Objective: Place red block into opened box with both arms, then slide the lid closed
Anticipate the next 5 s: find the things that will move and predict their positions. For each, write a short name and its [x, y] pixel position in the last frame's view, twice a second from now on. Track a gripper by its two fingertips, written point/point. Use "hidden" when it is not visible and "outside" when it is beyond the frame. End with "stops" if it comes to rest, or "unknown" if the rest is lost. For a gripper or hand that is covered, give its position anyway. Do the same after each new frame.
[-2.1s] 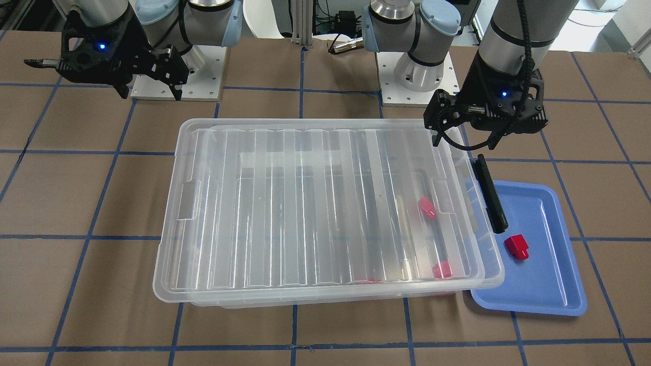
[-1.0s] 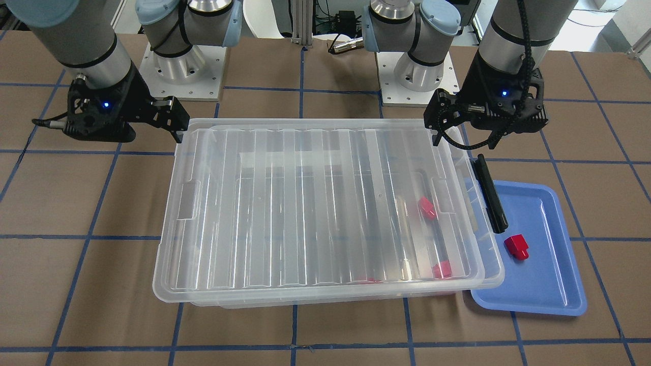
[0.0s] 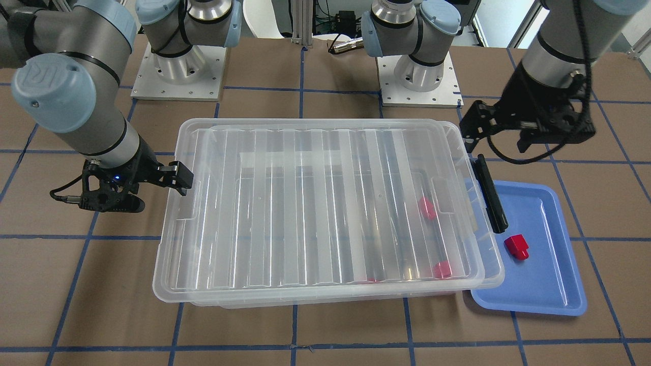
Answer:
clear plastic lid: [319, 205] [308, 206] [296, 206] [278, 207] [258, 207] [241, 207] [232, 207] stops
red block: [517, 247] [517, 247] [517, 247] [517, 247] [517, 247] [517, 247] [518, 247] [524, 248] [530, 248] [507, 237] [480, 225]
robot's left gripper: [516, 149]/[468, 149] [566, 168]/[528, 171] [561, 206]/[528, 211] [542, 218]/[511, 224] [528, 217]/[500, 225] [531, 227]/[503, 236] [529, 235]/[504, 245] [526, 242]/[508, 250] [532, 247]/[522, 251] [557, 235]/[545, 240] [528, 214]/[513, 217]
robot's right gripper: [183, 191]/[139, 189] [180, 204]/[136, 202] [161, 207]/[117, 205] [138, 209]/[93, 206] [118, 209]/[73, 205] [101, 208]/[56, 203] [89, 208]/[43, 203] [89, 199]/[41, 195] [86, 142]/[35, 136] [89, 109]/[38, 102] [116, 97]/[64, 88]

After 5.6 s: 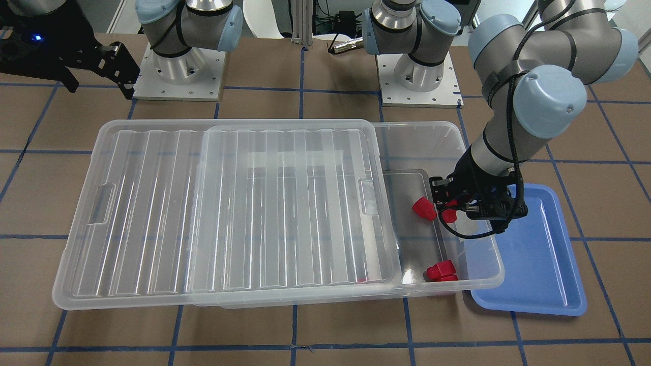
red block: [449, 211] [437, 216] [426, 220] [418, 222] [415, 223] [410, 223] stops
robot's left gripper: [453, 207]/[438, 207] [431, 212]/[417, 212] [426, 215]/[412, 215] [423, 220]/[409, 220] [419, 220]/[406, 220] [424, 220]/[400, 220] [435, 220]/[400, 220] [453, 210]/[413, 210] [474, 166]/[428, 166] [479, 150]/[431, 150] [478, 150]/[431, 149]
robot's right gripper: [129, 96]/[77, 89] [131, 96]/[79, 89] [141, 96]/[90, 91] [151, 96]/[99, 91] [151, 95]/[99, 91] [151, 95]/[99, 91] [151, 96]/[99, 92] [151, 96]/[99, 92] [142, 105]/[90, 100] [96, 125]/[43, 125] [58, 162]/[5, 167]

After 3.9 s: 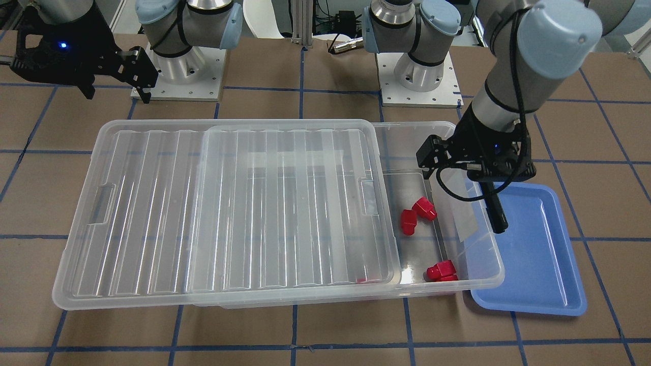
clear plastic lid: [232, 207] [232, 207] [232, 207] [232, 207] [232, 207] [236, 207] [253, 207] [274, 207] [291, 207] [297, 207] [303, 207]
robot's left gripper: [471, 175]/[426, 175] [478, 149]/[431, 149] [478, 150]/[431, 150] [488, 146]/[439, 146] stops
robot's right gripper: [145, 101]/[93, 97] [107, 122]/[53, 121] [60, 156]/[7, 159] [58, 190]/[6, 195] [68, 200]/[19, 205] [81, 200]/[34, 205] [103, 202]/[56, 206] [120, 206]/[74, 208] [143, 208]/[98, 209] [152, 208]/[108, 208] [157, 208]/[112, 208]

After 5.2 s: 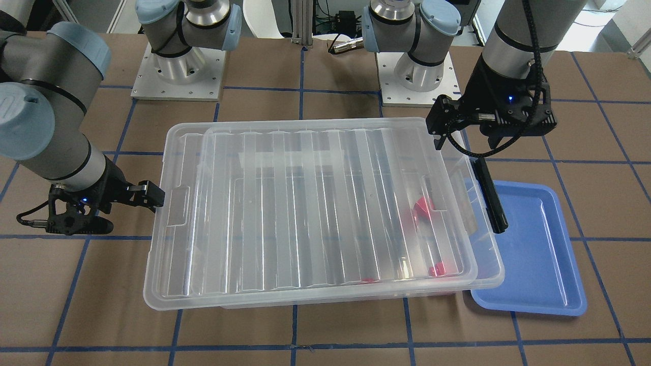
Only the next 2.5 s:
robot's right gripper: [156, 208]/[111, 208] [152, 205]/[105, 205] [154, 171]/[105, 169] [187, 131]/[138, 127] [188, 112]/[139, 107] [185, 110]/[137, 105]

